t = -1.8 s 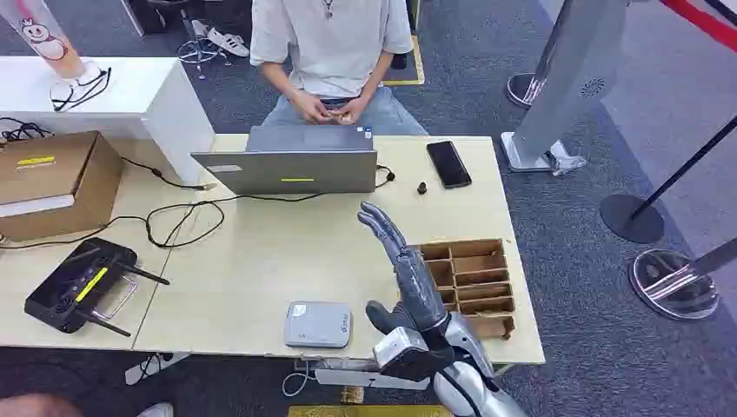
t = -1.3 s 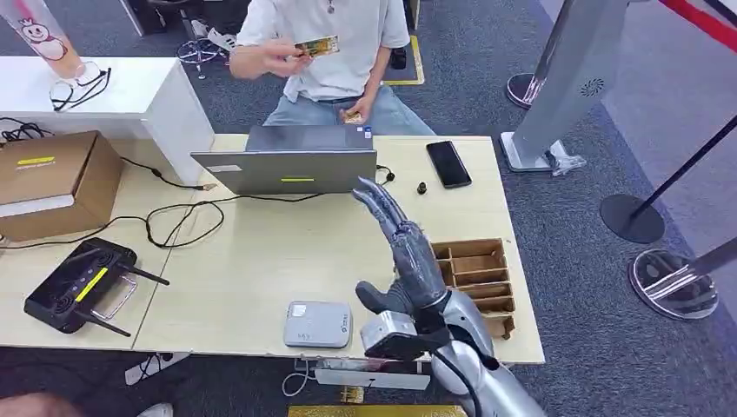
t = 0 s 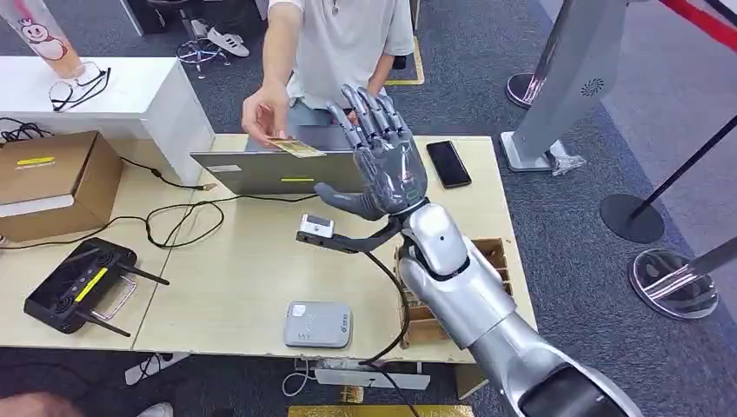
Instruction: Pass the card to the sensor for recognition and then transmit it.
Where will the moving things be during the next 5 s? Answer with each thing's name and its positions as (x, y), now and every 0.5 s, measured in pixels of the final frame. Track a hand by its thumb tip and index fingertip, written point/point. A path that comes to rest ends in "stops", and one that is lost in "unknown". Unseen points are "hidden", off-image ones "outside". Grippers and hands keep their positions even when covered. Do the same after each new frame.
yellow printed card: (296, 147) (310, 176) (307, 174) (311, 160) (310, 163) (306, 167) (295, 180) (286, 197) (278, 214) (275, 235) (278, 257)
five-fingered robot hand: (318, 187)/(329, 106) (319, 184)/(307, 112) (322, 182)/(302, 113) (319, 168)/(314, 151) (318, 168)/(313, 151) (315, 169)/(310, 153) (306, 179)/(303, 163) (296, 193)/(295, 179) (287, 207)/(287, 194) (285, 225)/(286, 213) (286, 244)/(289, 234)
human hand on the left: (281, 134)/(274, 145) (294, 162)/(286, 176) (295, 164)/(283, 176) (299, 154)/(289, 168) (324, 87)/(326, 108) (344, 47)/(352, 72) (347, 108)/(345, 122) (353, 106)/(354, 120) (359, 104)/(364, 118) stops
human hand on the right: (362, 98)/(359, 108) (360, 112)/(357, 121) (358, 119)/(355, 127) (356, 121)/(354, 128) (356, 121)/(354, 128) (354, 119)/(352, 127) (349, 110)/(349, 122) (355, 109)/(354, 121) (360, 108)/(359, 120) stops

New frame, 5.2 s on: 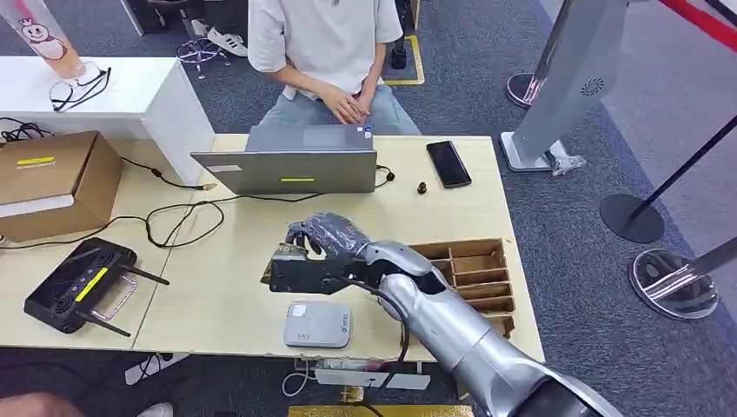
yellow printed card: (280, 265) (284, 285) (288, 295) hidden hidden hidden hidden (306, 326) (312, 326) stops
five-fingered robot hand: (287, 251)/(289, 242) (287, 271)/(288, 263) (289, 282)/(289, 274) (291, 287)/(293, 279) (295, 294)/(296, 286) (297, 305)/(298, 296) (298, 309)/(299, 299) (304, 306)/(306, 298) (310, 305)/(312, 297) stops
human hand on the left: (358, 105)/(362, 119) (359, 89)/(366, 104) (360, 73)/(370, 90) (340, 58)/(358, 81) (358, 85)/(364, 99) (352, 101)/(352, 118) (344, 99)/(343, 116) (342, 106)/(337, 122) (349, 98)/(349, 114) (349, 98)/(349, 114) (344, 104)/(342, 120)
human hand on the right: (358, 107)/(357, 120) (360, 99)/(358, 114) (356, 90)/(352, 105) (354, 90)/(352, 106) (355, 98)/(351, 111) (354, 108)/(351, 122) (350, 111)/(347, 122) (347, 112)/(343, 122) (354, 109)/(351, 122) (354, 109)/(350, 122) (349, 109)/(344, 122)

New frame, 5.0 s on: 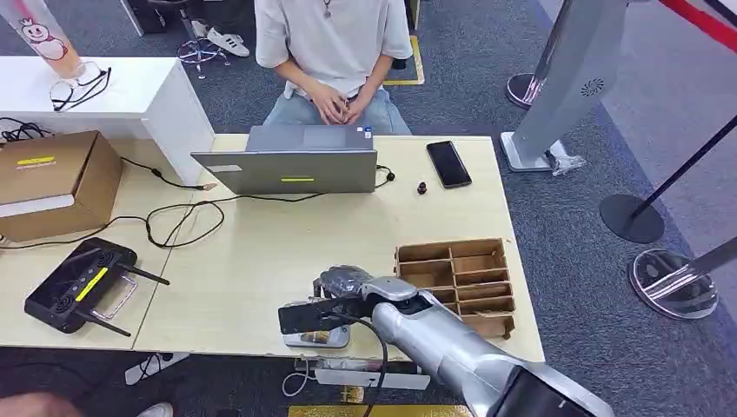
yellow printed card: (317, 326) (320, 324) (319, 324) (316, 318) (309, 311) (304, 305) (301, 277) (298, 249) (298, 222) (307, 198) (314, 179)
five-fingered robot hand: (314, 305)/(317, 297) (318, 302)/(320, 293) (318, 302)/(320, 293) (314, 296)/(317, 287) (309, 290)/(310, 282) (305, 286)/(306, 278) (308, 261)/(307, 252) (310, 237)/(308, 227) (314, 214)/(312, 201) (325, 193)/(326, 177) (333, 177)/(336, 159)
human hand on the left: (344, 104)/(342, 120) (341, 105)/(339, 120) (348, 98)/(350, 113) (349, 104)/(349, 119) (347, 91)/(348, 107) (346, 105)/(344, 120) (346, 92)/(346, 108) (346, 79)/(348, 96) (342, 62)/(347, 78) (325, 28)/(333, 35) (310, 15)/(320, 19)

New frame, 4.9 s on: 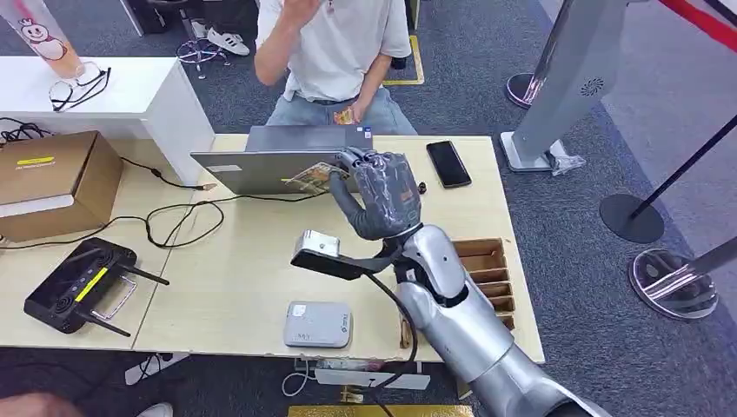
yellow printed card: (314, 179) (312, 179) (311, 176) (311, 164) (292, 166) (270, 147) (319, 95) (339, 108) (334, 114) (335, 116) (340, 112)
five-fingered robot hand: (334, 176)/(337, 158) (331, 179)/(332, 164) (326, 179)/(325, 166) (320, 169)/(316, 156) (302, 173)/(295, 158) (299, 188)/(280, 139) (301, 194)/(277, 123) (310, 197)/(295, 126) (330, 216)/(322, 146) (352, 232)/(343, 164) (377, 253)/(361, 187)
human hand on the left: (312, 1)/(322, 0) (302, 72)/(310, 95) (296, 134)/(302, 179) (299, 150)/(310, 177) (284, 159)/(293, 176) (261, 141)/(269, 157) (301, 96)/(309, 106) (340, 100)/(339, 111) (330, 111)/(327, 122) (332, 112)/(329, 122) (337, 108)/(335, 121)
human hand on the right: (352, 108)/(348, 122) (355, 110)/(350, 123) (357, 111)/(351, 123) (355, 113)/(348, 124) (356, 118)/(349, 125) (356, 119)/(349, 126) (353, 115)/(346, 123) (347, 107)/(343, 117) (335, 113)/(339, 122) (336, 113)/(340, 122) (343, 111)/(343, 121)

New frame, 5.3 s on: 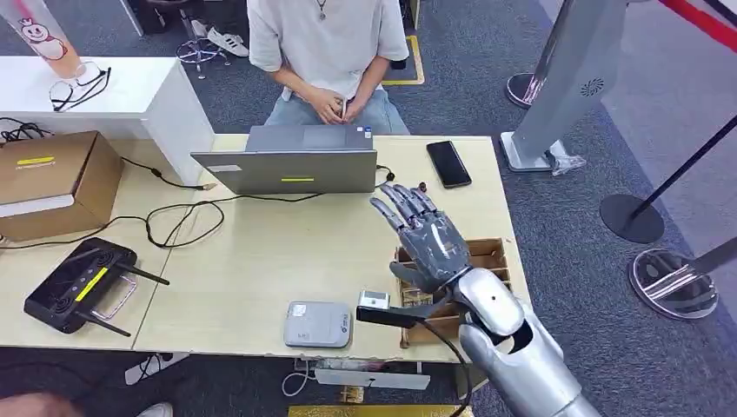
five-fingered robot hand: (391, 266)/(372, 200) (420, 267)/(401, 204) (438, 272)/(419, 209) (456, 278)/(436, 214) (454, 278)/(432, 216) (449, 278)/(427, 223) (441, 276)/(421, 233) (436, 275)/(416, 240) (438, 272)/(418, 235) (438, 272)/(420, 238) (438, 274)/(424, 243)

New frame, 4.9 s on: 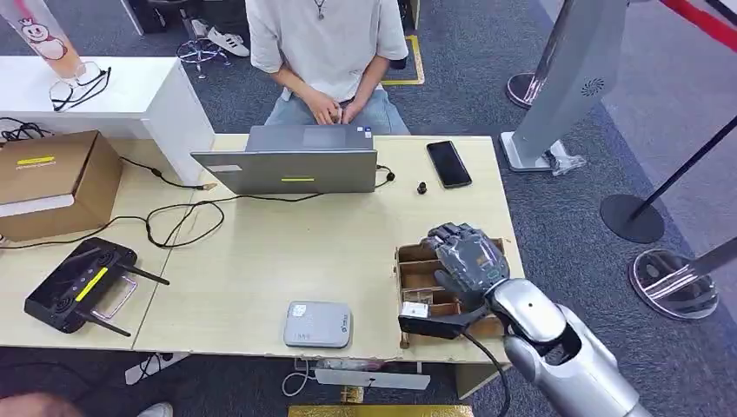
thin printed card: hidden hidden hidden hidden hidden hidden (431, 252) (403, 214) (371, 169) (344, 148) (330, 151)
five-fingered robot hand: (438, 273)/(423, 242) (439, 278)/(427, 247) (440, 270)/(434, 253) (434, 266)/(429, 253) (428, 260)/(424, 249) (430, 257)/(425, 247) (428, 257)/(423, 245) (408, 222)/(404, 210) (384, 180)/(380, 167) (355, 158)/(351, 144) (336, 159)/(332, 144)
human hand on the left: (337, 111)/(332, 122) (337, 111)/(332, 122) (337, 111)/(332, 122) (337, 111)/(332, 122) (337, 111)/(332, 122) (343, 108)/(336, 122) (346, 89)/(348, 105) (320, 49)/(336, 77) (297, 61)/(327, 106) (300, 101)/(330, 145) (305, 108)/(330, 145)

